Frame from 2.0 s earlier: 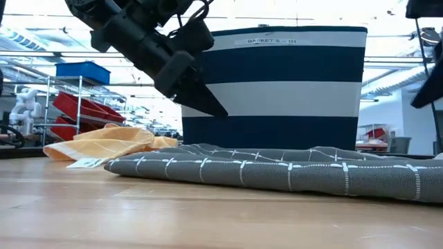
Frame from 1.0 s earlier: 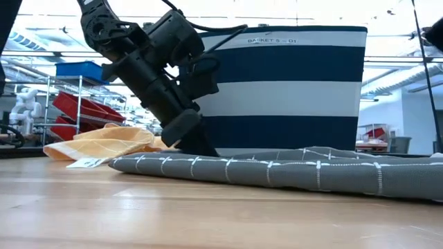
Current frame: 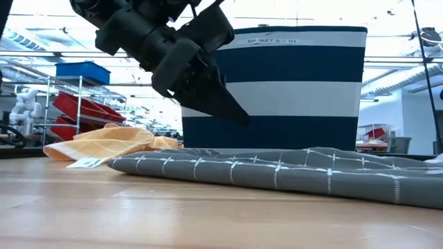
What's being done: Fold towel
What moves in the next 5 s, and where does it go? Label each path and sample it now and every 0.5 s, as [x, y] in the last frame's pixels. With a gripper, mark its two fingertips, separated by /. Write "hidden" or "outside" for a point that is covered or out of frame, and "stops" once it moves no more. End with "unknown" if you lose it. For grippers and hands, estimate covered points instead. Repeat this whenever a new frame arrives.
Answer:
gray checked towel: [305, 176] [291, 167] [281, 152] [272, 136] [269, 129] [267, 130] [267, 130] [267, 130] [267, 128] [269, 123] [276, 116]
robot's left gripper: [249, 119]/[248, 121] [270, 82]/[263, 73] [268, 68]/[253, 52] [265, 82]/[262, 72] [261, 86]/[261, 83] [250, 98]/[250, 98] [251, 97]/[250, 97] [249, 98]/[249, 98] [251, 94]/[251, 94] [251, 91]/[251, 91] [242, 82]/[242, 82]
robot's right gripper: outside [440, 141]/[440, 141] [311, 70]/[311, 70] [262, 59]/[262, 59] [258, 59]/[258, 59] [355, 68]/[332, 75] [419, 135]/[387, 126] [422, 138]/[396, 127] [411, 163]/[389, 150] [384, 163]/[373, 154] [439, 157]/[438, 156]

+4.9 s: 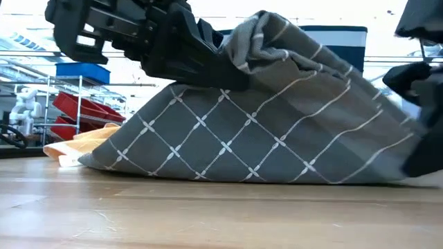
gray checked towel: [270, 120] [301, 104] [311, 100] [294, 106] [277, 112] [258, 113] [234, 111] [228, 115] [224, 112] [219, 112] [212, 114]
robot's left gripper: [243, 83]/[243, 83] [245, 84]/[245, 84] [238, 63]/[238, 63] [229, 17]/[228, 17] [211, 62]/[211, 62] [205, 71]/[205, 71] [206, 68]/[206, 69] [212, 87]/[212, 87] [213, 94]/[213, 94] [175, 96]/[174, 96] [159, 85]/[158, 85]
robot's right gripper: [415, 168]/[415, 168] outside outside [440, 2]/[439, 3] [365, 57]/[364, 57] [330, 71]/[329, 71] [286, 67]/[286, 67] [270, 56]/[270, 57] [260, 60]/[260, 60] [259, 60]/[258, 60] [254, 73]/[253, 73]

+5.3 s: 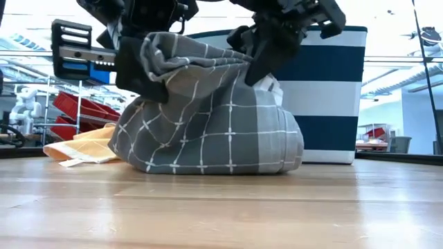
gray checked towel: [208, 115] [207, 131] [211, 133] [209, 135] [210, 140] [211, 154] [211, 155] [244, 158] [292, 164] [322, 170] [322, 173]
robot's left gripper: [165, 99]/[165, 99] [190, 109]/[190, 109] [199, 98]/[198, 98] [209, 101]/[195, 98] [216, 71]/[200, 67] [212, 51]/[196, 46] [195, 54]/[173, 48] [173, 76]/[150, 71] [202, 76]/[183, 71] [261, 95]/[253, 84] [264, 124]/[264, 117]
robot's right gripper: [249, 83]/[246, 83] [263, 80]/[254, 79] [275, 45]/[264, 49] [282, 26]/[267, 34] [288, 63]/[270, 69] [247, 148]/[235, 138] [213, 155]/[209, 146] [271, 180]/[269, 179] [425, 183]/[423, 183] [430, 158]/[402, 155] outside/[382, 113]

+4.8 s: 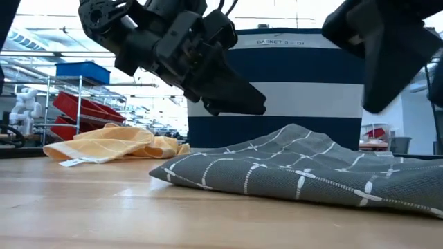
robot's left gripper: [264, 112]/[262, 103] [275, 125]/[276, 117] [282, 145]/[285, 138] [280, 148]/[283, 144] [275, 155]/[278, 151] [274, 156]/[276, 152] [273, 157]/[275, 154] [272, 159]/[273, 156] stops
robot's right gripper: [438, 98]/[375, 106] outside/[402, 115] outside/[394, 111] [411, 107]/[371, 105] [341, 155]/[336, 144] [310, 158]/[314, 150] [293, 152]/[291, 140] [305, 151]/[296, 134] [309, 115]/[292, 110] [316, 131]/[306, 135] [307, 160]/[298, 160]

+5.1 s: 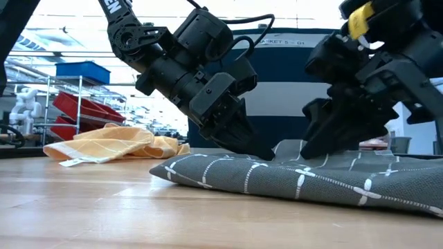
gray checked towel: [322, 175] [324, 172] [318, 163] [317, 163] [315, 163] [316, 154] [316, 147] [308, 156] [299, 152] stops
robot's left gripper: [270, 161]/[271, 158] [276, 135]/[276, 124] [279, 128]/[275, 107] [277, 119]/[275, 115] [272, 121]/[271, 121] [275, 112]/[275, 112] [253, 104]/[253, 104] [248, 120]/[248, 120] stops
robot's right gripper: [303, 154]/[296, 154] [307, 145]/[307, 145] [289, 108]/[289, 108] [292, 114]/[291, 113] [330, 116]/[326, 115] [356, 158]/[351, 156] [366, 172]/[361, 170] [382, 175]/[376, 173] [393, 177]/[386, 176] [398, 129]/[386, 127] [424, 134]/[390, 133]

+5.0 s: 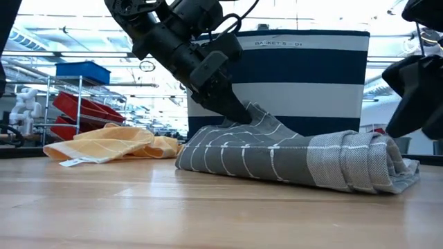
gray checked towel: [297, 154] [291, 154] [290, 153] [291, 151] [304, 146] [318, 140] [310, 142] [302, 146] [298, 150] [298, 152] [298, 155]
robot's left gripper: [249, 121]/[249, 121] [248, 122]/[248, 122] [250, 120]/[250, 120] [251, 119]/[251, 119] [250, 120]/[250, 120] [249, 121]/[249, 121] [247, 121]/[247, 121] [239, 128]/[239, 128] [239, 129]/[239, 129] [237, 129]/[240, 130] [226, 135]/[230, 138]
robot's right gripper: [424, 134]/[390, 133] [383, 154]/[361, 131] [372, 161]/[355, 137] [350, 161]/[343, 145] [356, 136]/[356, 135] [362, 114]/[362, 114] [353, 122]/[353, 122] [349, 129]/[348, 120] [371, 121]/[370, 102] [318, 126]/[317, 113] [332, 168]/[332, 157]

